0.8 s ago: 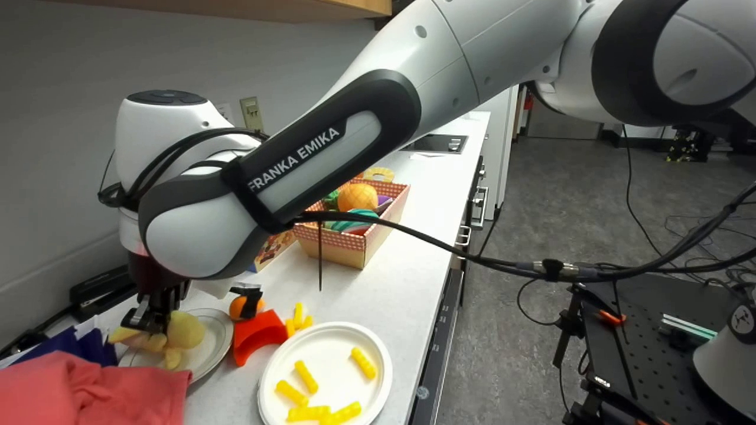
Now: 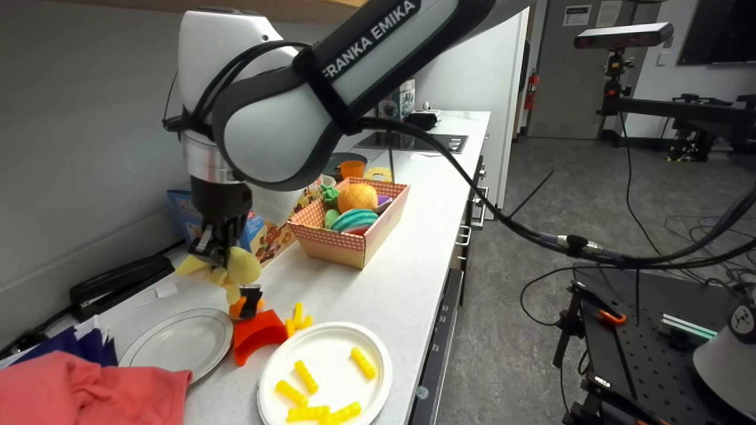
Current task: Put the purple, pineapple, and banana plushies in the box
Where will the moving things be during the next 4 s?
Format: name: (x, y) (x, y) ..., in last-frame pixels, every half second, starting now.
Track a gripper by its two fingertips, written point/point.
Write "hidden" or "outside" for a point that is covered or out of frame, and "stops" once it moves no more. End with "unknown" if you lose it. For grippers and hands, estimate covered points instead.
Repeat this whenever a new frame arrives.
yellow banana plushie: (226, 270) (291, 236) (298, 240) (320, 196) (358, 169) (372, 175) (373, 179) stops
gripper: (223, 267)/(220, 271) (291, 231)/(289, 234) (292, 234)/(290, 237) (314, 196)/(312, 198) (360, 166)/(358, 168) (375, 172)/(372, 174) (374, 186)/(367, 190) (381, 172)/(360, 185) (384, 160)/(356, 175)

